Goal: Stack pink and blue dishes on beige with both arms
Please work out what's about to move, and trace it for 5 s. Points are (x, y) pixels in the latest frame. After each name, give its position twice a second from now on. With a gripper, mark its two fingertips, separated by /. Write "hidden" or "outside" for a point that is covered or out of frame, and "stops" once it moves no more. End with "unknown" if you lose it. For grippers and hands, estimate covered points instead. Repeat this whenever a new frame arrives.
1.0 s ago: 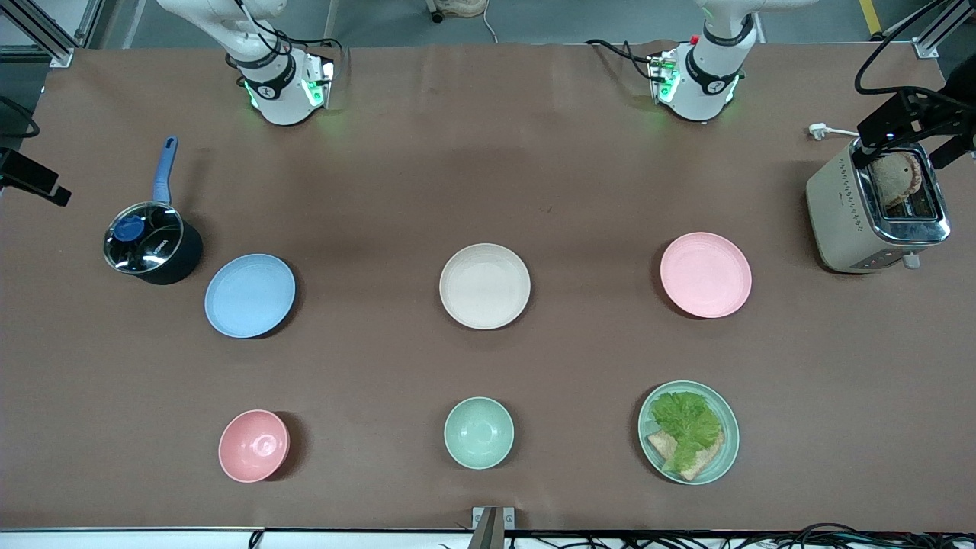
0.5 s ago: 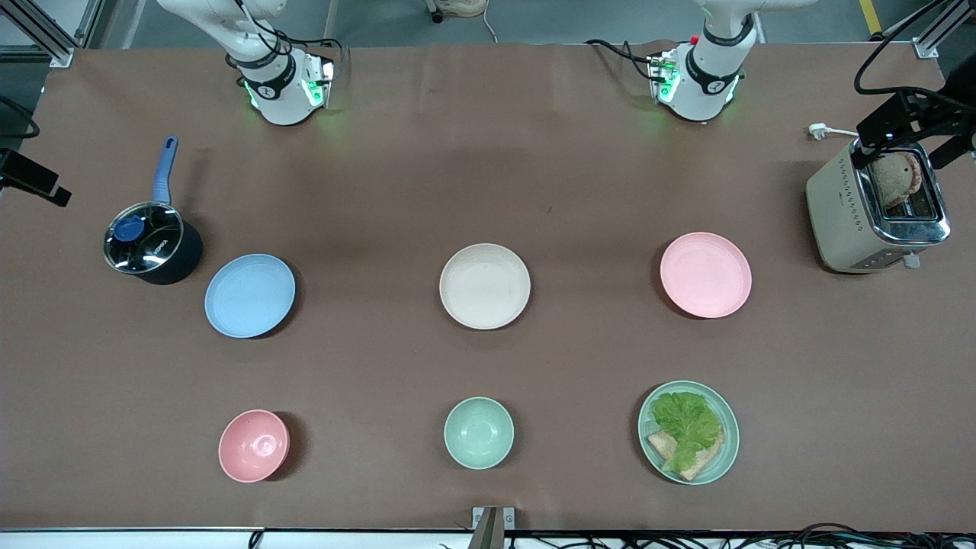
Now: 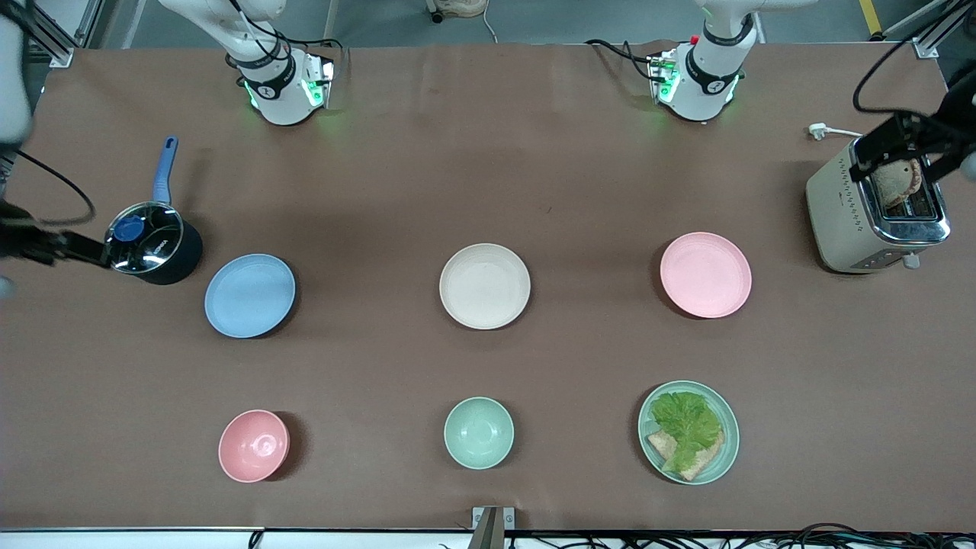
blue plate: (250, 296) (250, 296) (250, 296) (249, 296) (247, 298) (253, 303) (259, 308) (291, 310) (342, 306) (385, 301) (430, 294)
pink plate: (706, 274) (706, 274) (706, 274) (706, 274) (696, 275) (629, 275) (562, 276) (502, 282) (489, 286) stops
robot's left gripper: (855, 178)/(923, 178) (806, 264)/(855, 266) (755, 284)/(795, 287) (737, 287)/(769, 290) (740, 286)/(753, 287) (741, 286)/(743, 287) (623, 273)/(625, 274) (534, 279)/(536, 280) (525, 287)/(530, 287) (513, 284)/(545, 285) (601, 286)/(650, 284)
robot's right gripper: (55, 259)/(108, 262) (151, 306)/(189, 301) (186, 307)/(215, 301) (214, 296)/(225, 294) (192, 298)/(194, 298) (151, 301)/(154, 301) (197, 305)/(199, 305) (239, 308)/(241, 308) (292, 302)/(295, 303) (345, 289)/(348, 289) (386, 290)/(388, 290)

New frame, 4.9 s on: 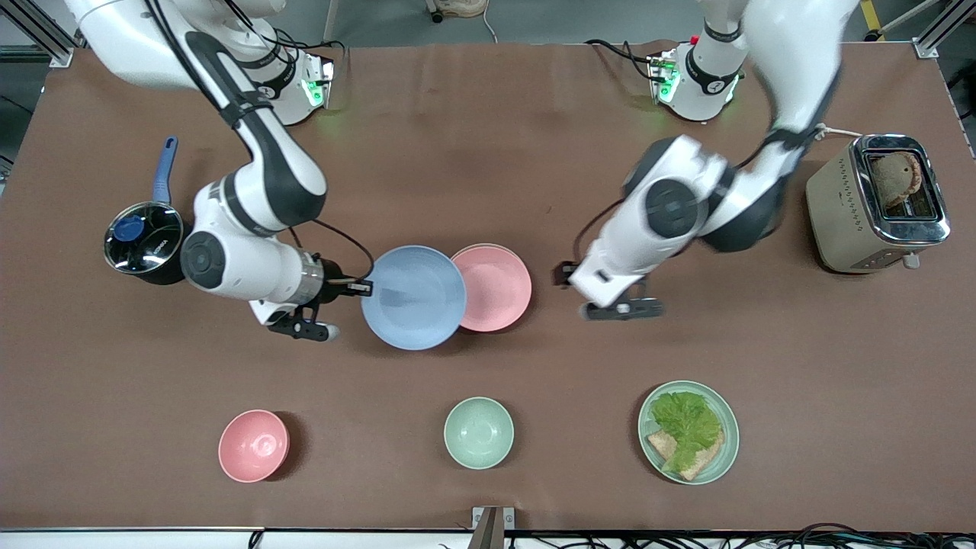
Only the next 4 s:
blue plate: (413, 297) (469, 285) (470, 288) (482, 278) stops
robot's left gripper: (564, 284)/(610, 282) (698, 283)/(755, 282) (824, 201)/(891, 200) (877, 165)/(947, 161) (874, 180)/(944, 175) (864, 177)/(934, 173) stops
robot's right gripper: (368, 290)/(370, 290) (426, 278)/(428, 278) (427, 280)/(429, 280) (439, 270)/(441, 271) (440, 267)/(446, 268) (383, 280)/(416, 283) (181, 268)/(228, 287) (12, 190)/(71, 208) outside/(57, 195)

